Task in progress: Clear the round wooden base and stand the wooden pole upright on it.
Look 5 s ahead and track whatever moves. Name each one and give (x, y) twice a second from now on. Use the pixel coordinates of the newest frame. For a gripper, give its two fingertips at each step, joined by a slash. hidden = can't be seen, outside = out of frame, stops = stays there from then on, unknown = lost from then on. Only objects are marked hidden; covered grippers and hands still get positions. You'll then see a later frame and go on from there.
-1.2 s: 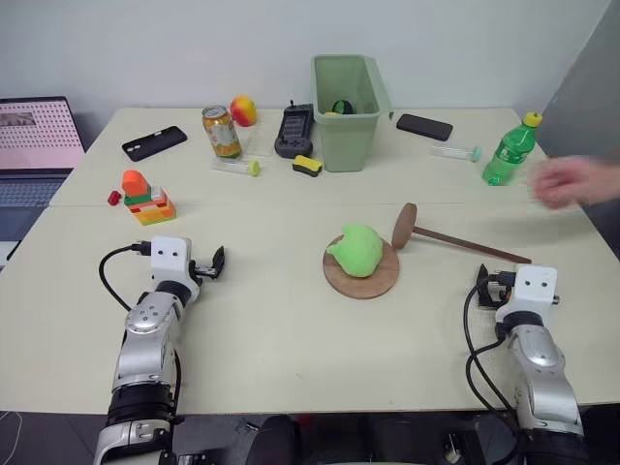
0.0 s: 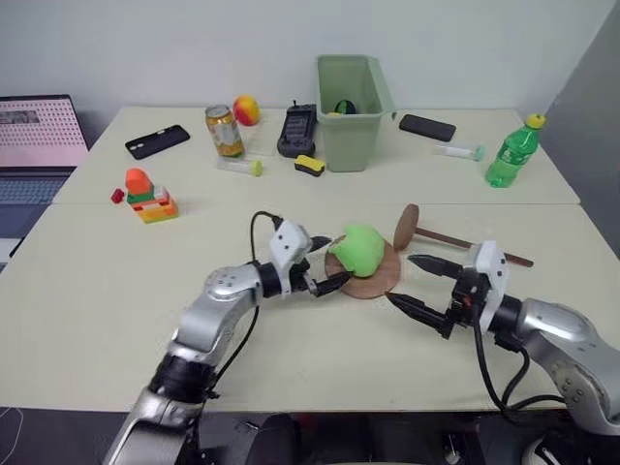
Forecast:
green plush toy: (357, 250) (364, 248) (320, 209) (240, 151) (238, 182) (235, 202) (231, 201) (228, 201) (224, 203) (229, 204) (231, 204)
wooden pole with disc top: (442, 236) (442, 236) (444, 237) (453, 239) (450, 239) (447, 238) (446, 236) (444, 234) (405, 160) (374, 138) (369, 152)
left gripper: (332, 239)/(353, 274) (353, 244)/(364, 259) (316, 212)/(321, 216) (243, 149)/(250, 152) (243, 160)/(269, 170) (264, 193)/(295, 217) (311, 237)/(327, 281) (325, 230)/(341, 279) (306, 235)/(327, 280) (291, 267)/(321, 304) (288, 270)/(320, 305)
right gripper: (385, 294)/(407, 257) (399, 273)/(428, 243) (404, 257)/(435, 229) (399, 243)/(432, 218) (413, 248)/(445, 221) (428, 254)/(456, 224) (440, 255)/(454, 225) (440, 245)/(447, 227) (399, 187)/(404, 178) (360, 169)/(368, 163) (353, 181)/(362, 177)

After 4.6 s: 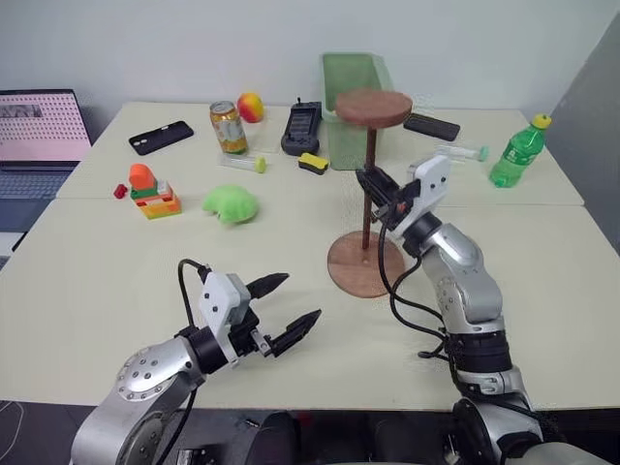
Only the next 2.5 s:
wooden pole with disc top: (371, 141) (369, 155) (370, 155) (366, 158) (375, 171) (376, 178)
right gripper: (356, 171)/(364, 166) (353, 183)/(361, 179) (355, 183)/(364, 178) (352, 185)/(360, 180) (356, 197)/(365, 192) (357, 204)/(365, 198)

